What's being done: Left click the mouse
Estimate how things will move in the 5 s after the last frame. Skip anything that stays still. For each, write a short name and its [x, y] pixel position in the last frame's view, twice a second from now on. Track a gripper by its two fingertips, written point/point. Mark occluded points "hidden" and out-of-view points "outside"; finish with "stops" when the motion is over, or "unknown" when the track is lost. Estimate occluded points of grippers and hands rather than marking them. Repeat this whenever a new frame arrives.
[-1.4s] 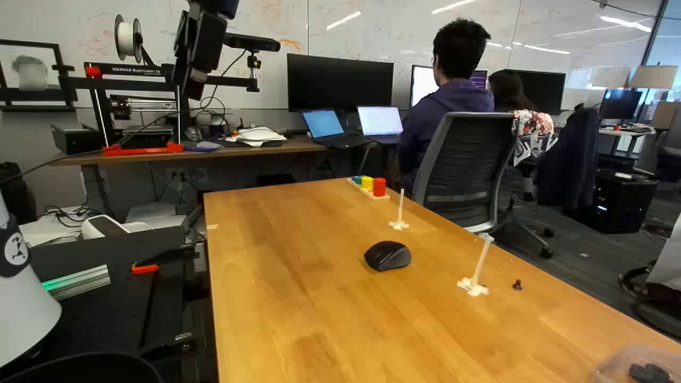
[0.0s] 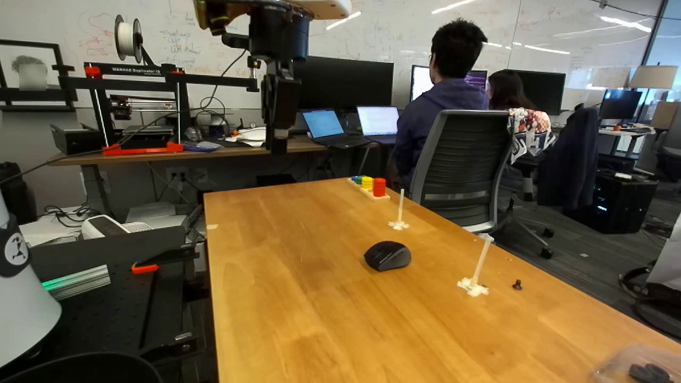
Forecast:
gripper: [279, 156]/[273, 151] [310, 187]/[310, 186] [344, 213]/[344, 213] [364, 240]/[364, 240] [376, 259]/[376, 259] [382, 257]/[382, 257] [379, 256]/[379, 256] [376, 232]/[376, 232] [378, 188]/[378, 188] [372, 157]/[371, 157] [362, 147]/[359, 146]

